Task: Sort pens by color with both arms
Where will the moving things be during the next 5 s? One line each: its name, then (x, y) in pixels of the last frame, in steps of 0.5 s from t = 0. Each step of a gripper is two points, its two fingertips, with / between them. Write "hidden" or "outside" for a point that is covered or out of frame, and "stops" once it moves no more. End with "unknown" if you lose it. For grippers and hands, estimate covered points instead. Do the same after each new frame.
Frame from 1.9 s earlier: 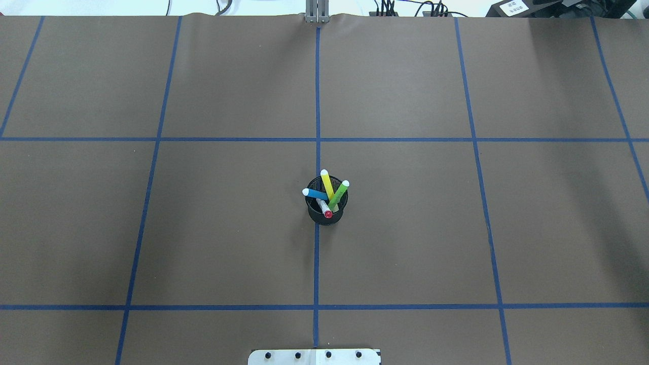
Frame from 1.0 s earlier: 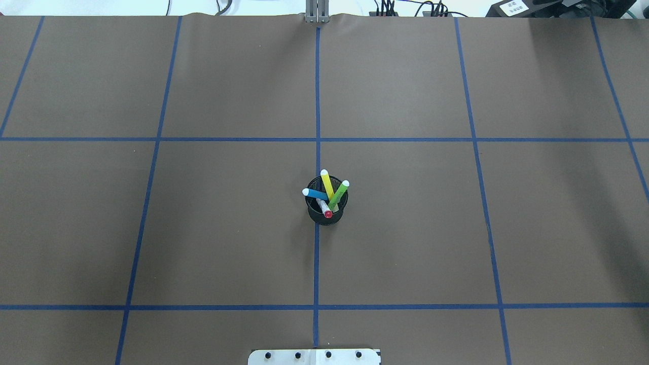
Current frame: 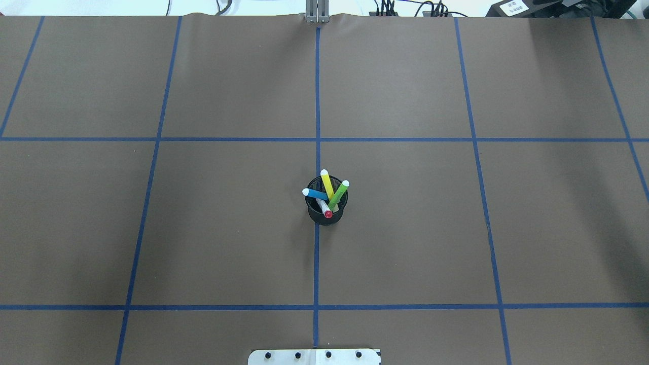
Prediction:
robot's right gripper: outside outside (631, 129)/outside (537, 117)/(573, 122) (414, 129)/(454, 142) (344, 148)/(381, 162) (303, 158)/(347, 171) (282, 174)/(325, 179) (285, 189)/(320, 188) (300, 194)/(314, 193) (295, 192)/(309, 191)

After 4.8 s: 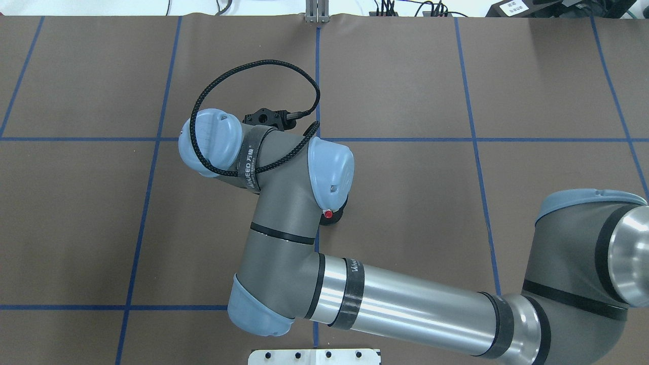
robot's right gripper: (298, 192)/(305, 192) (291, 193)/(318, 190) (296, 192)/(322, 189) (309, 192)/(316, 191) (309, 187)/(317, 186) (300, 155)/(309, 154) (312, 95)/(321, 94) (363, 66)/(371, 66) (375, 75)/(383, 75) (377, 93)/(385, 93) (377, 107)/(384, 106)

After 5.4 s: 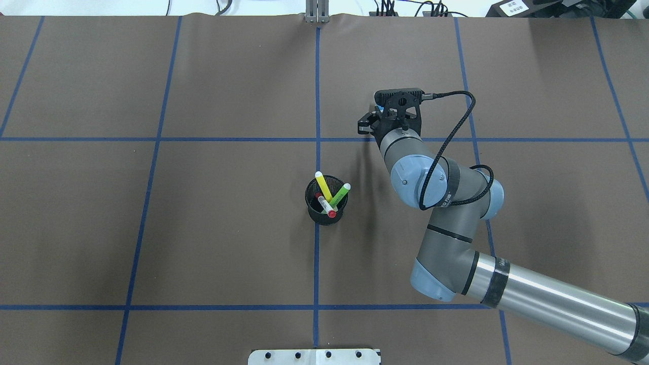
robot's left gripper: outside outside outside (4, 117)/(47, 114) (125, 135)/(169, 128) (222, 193)/(266, 183) (287, 194)/(329, 180) (307, 196)/(348, 181) (308, 207)/(346, 191) (309, 208)/(345, 194) (315, 210)/(341, 200)
robot's right gripper: (378, 110)/(385, 110) (375, 116)/(391, 114) (373, 118)/(410, 115) (425, 100)/(462, 100) (494, 83)/(531, 86) (523, 89)/(560, 91) stops

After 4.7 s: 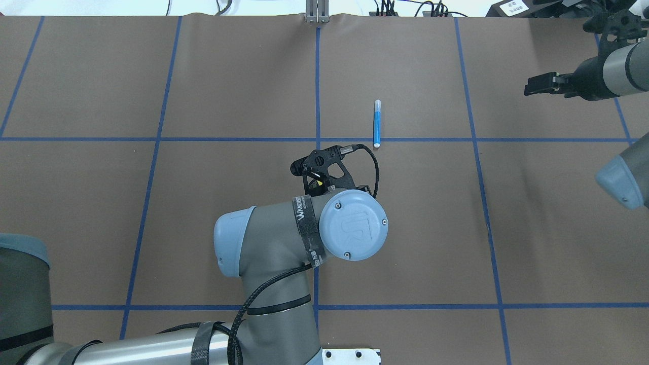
robot's left gripper: (311, 209)/(344, 196) (316, 212)/(341, 202) (317, 215)/(341, 206) (325, 213)/(334, 210) (321, 214)/(329, 211) (312, 210)/(320, 206) (305, 146)/(314, 142) (326, 96)/(333, 94) (329, 85)/(336, 83) (337, 92)/(343, 91) (337, 97)/(344, 95)

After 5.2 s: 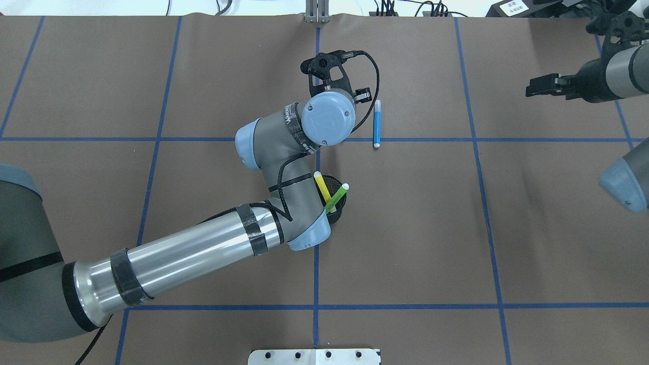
robot's left gripper: (336, 100)/(346, 97) (326, 103)/(362, 93) (306, 101)/(344, 92) (230, 91)/(268, 83) (174, 76)/(212, 69) (145, 72)/(183, 65) (137, 77)/(175, 70) (134, 83)/(172, 76) stops
robot's right gripper: (528, 92)/(566, 95) (527, 91)/(564, 94) (495, 87)/(530, 94) (412, 103)/(445, 120) (379, 125)/(412, 146) (351, 141)/(384, 160) (344, 157)/(375, 174) (339, 172)/(367, 188) (338, 177)/(361, 191) (336, 181)/(357, 192) (336, 184)/(350, 192)

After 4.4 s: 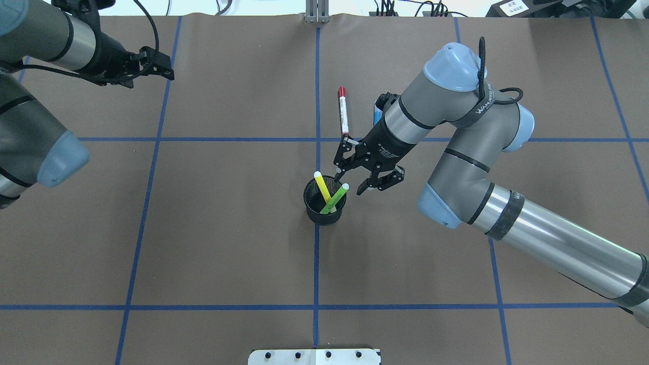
green highlighter pen: (335, 200) (336, 192) (337, 185) (338, 178) (358, 138) (343, 86) (321, 91) (303, 101) hidden hidden hidden
robot's left gripper: (134, 83)/(171, 76) (133, 84)/(170, 77) (132, 85)/(169, 78) (132, 86)/(170, 79) (133, 87)/(170, 79) (132, 85)/(169, 78) (125, 89)/(163, 82) (122, 89)/(160, 81) (117, 91)/(155, 84) stops
robot's right gripper: (336, 180)/(357, 192) (335, 183)/(352, 192) (340, 185)/(346, 188) (348, 160)/(355, 164) (375, 115)/(381, 120) (357, 71)/(364, 77) (321, 87)/(329, 89) (299, 98)/(307, 99) (306, 99)/(313, 100) (299, 92)/(306, 93) (299, 96)/(306, 97)

